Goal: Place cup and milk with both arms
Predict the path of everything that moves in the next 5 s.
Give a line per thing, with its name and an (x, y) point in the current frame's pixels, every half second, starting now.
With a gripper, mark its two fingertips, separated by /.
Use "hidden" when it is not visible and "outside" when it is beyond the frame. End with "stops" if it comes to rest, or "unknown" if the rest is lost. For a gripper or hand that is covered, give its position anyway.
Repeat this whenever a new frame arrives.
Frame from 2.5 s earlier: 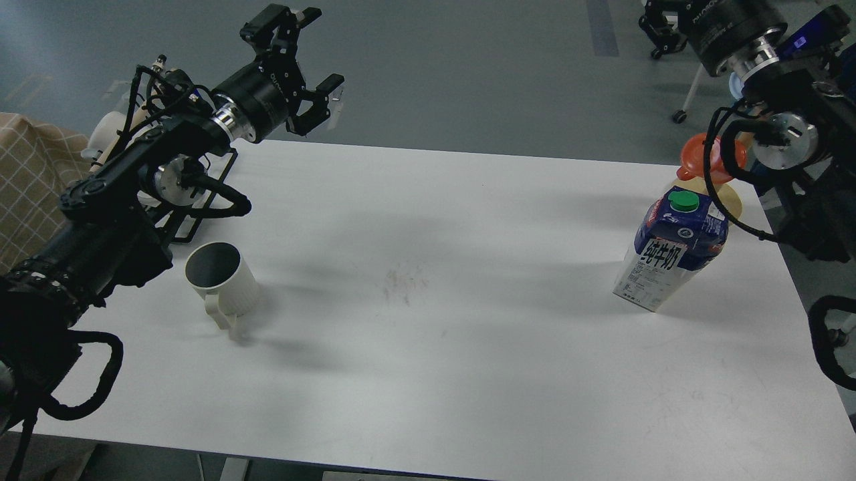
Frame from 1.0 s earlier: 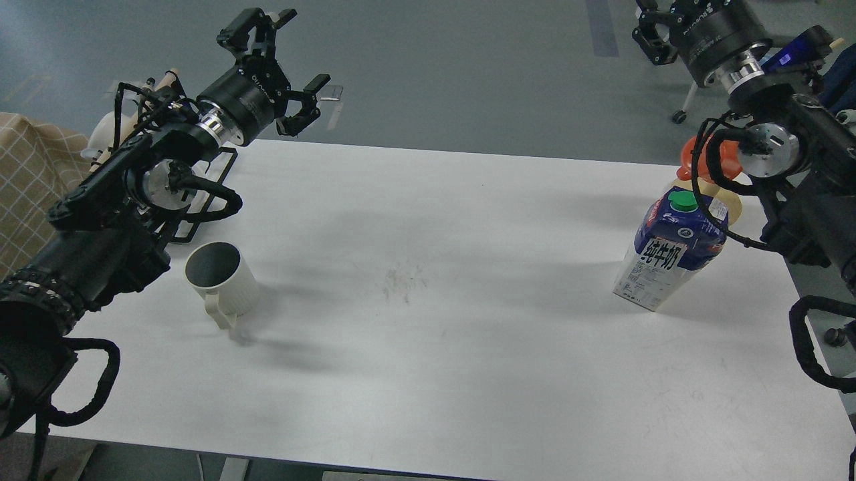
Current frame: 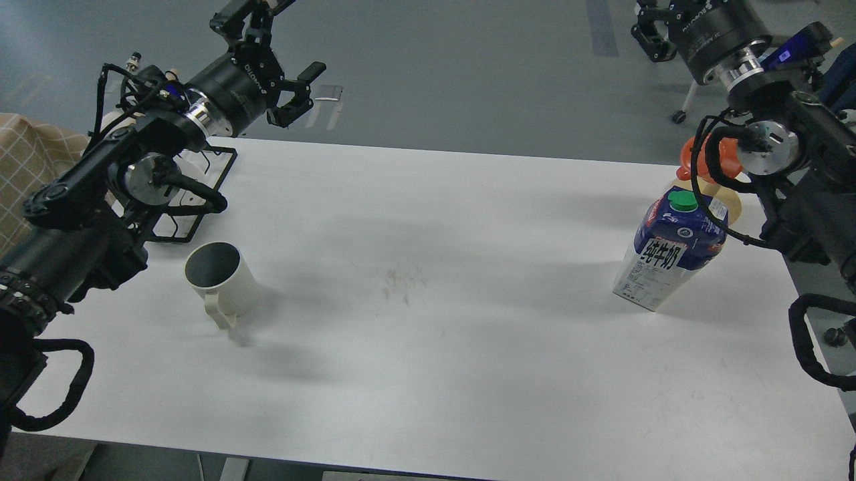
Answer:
white mug with dark interior: (222, 282) (222, 282) (222, 282) (222, 282) (222, 282) (222, 282) (222, 282) (224, 283) (264, 259) (341, 229) (389, 250)
robot's left gripper: (293, 1)/(319, 64) (256, 66)/(235, 104) (198, 178)/(154, 186) (195, 232)/(146, 224) (210, 259)/(164, 253) (212, 262)/(168, 260) (215, 270)/(187, 269) (202, 279)/(202, 279) (234, 249)/(234, 249) (332, 200)/(332, 200) (378, 231)/(378, 231)
robot's right gripper: outside outside outside outside/(651, 1) outside/(648, 4) outside/(649, 6) outside/(655, 11) outside/(655, 15) outside/(653, 16) outside/(654, 14) outside/(688, 21)

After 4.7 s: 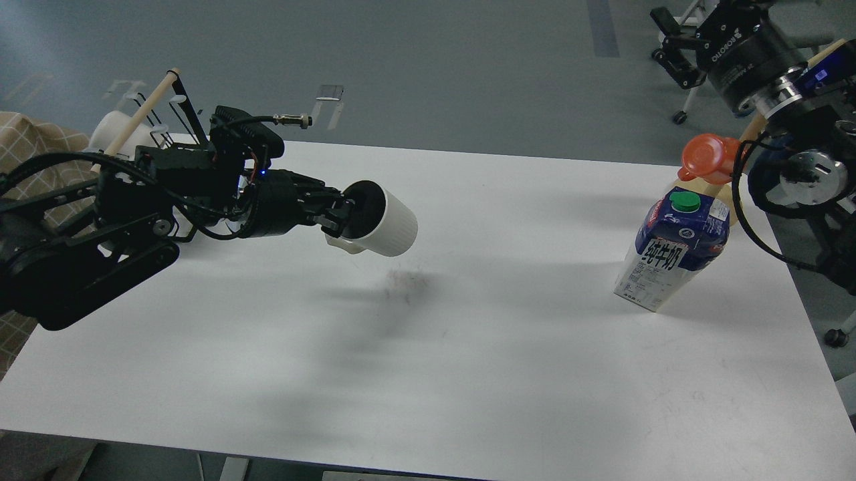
white mug with dark interior: (376, 220) (397, 254) (421, 264) (453, 280) (454, 283) stops
robot's left gripper: (361, 203)/(361, 203) (399, 236)/(399, 236) (420, 242)/(420, 242) (452, 258)/(452, 258) (458, 272)/(445, 249) (464, 283)/(437, 238) (480, 129)/(435, 103) outside outside outside/(315, 20) outside/(312, 38)
robot's right gripper: outside/(666, 10) outside/(703, 20) outside/(707, 25) outside/(705, 34) outside/(703, 39) outside/(704, 41) outside/(735, 20) outside outside (831, 207)/outside (747, 275)/(798, 243)

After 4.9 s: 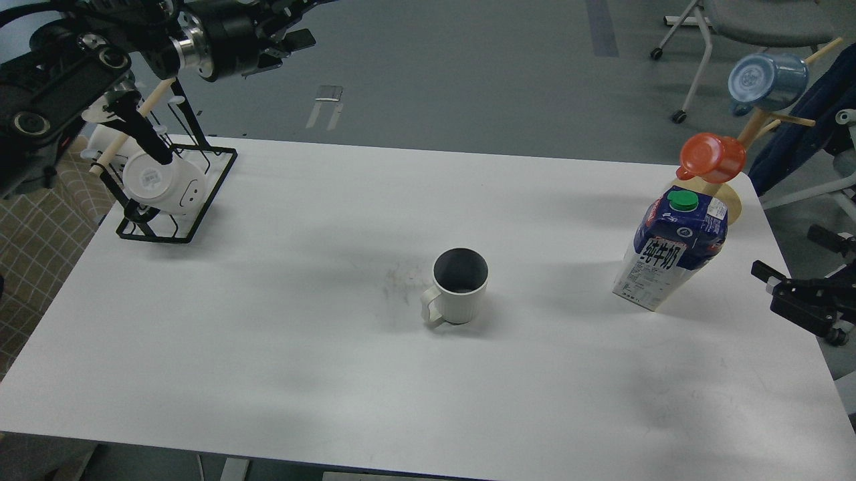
blue and white milk carton: (671, 249) (671, 249) (672, 248) (671, 245) (667, 231) (645, 208) (594, 209) (557, 219) (533, 228) (527, 235) (525, 246)
robot's left gripper: outside/(312, 35) outside/(310, 38) outside/(310, 40) (332, 2)/(308, 45) (331, 2)/(307, 46) (331, 2)/(307, 46) (332, 3)/(307, 46) (325, 8)/(301, 51) (315, 8)/(291, 51) stops
robot's right gripper: (759, 272)/(811, 240) (708, 268)/(755, 237) (687, 261)/(729, 236) (680, 250)/(710, 233) (690, 239)/(692, 238) (669, 189)/(671, 188) (608, 216)/(610, 213) (564, 223)/(567, 221) (548, 231)/(551, 228) (540, 237)/(545, 232) (537, 248)/(555, 230)

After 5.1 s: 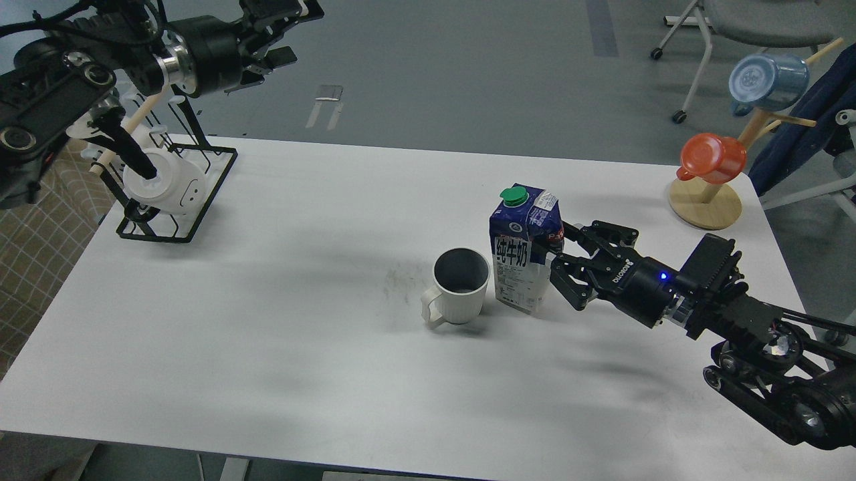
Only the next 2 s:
robot's left gripper: (317, 9)/(293, 52) (317, 10)/(293, 53) (317, 10)/(293, 53) (316, 11)/(292, 54) outside/(297, 34)
robot's right gripper: (538, 250)/(557, 230) (539, 251)/(561, 228) (568, 256)/(590, 233) (642, 220)/(669, 197) outside

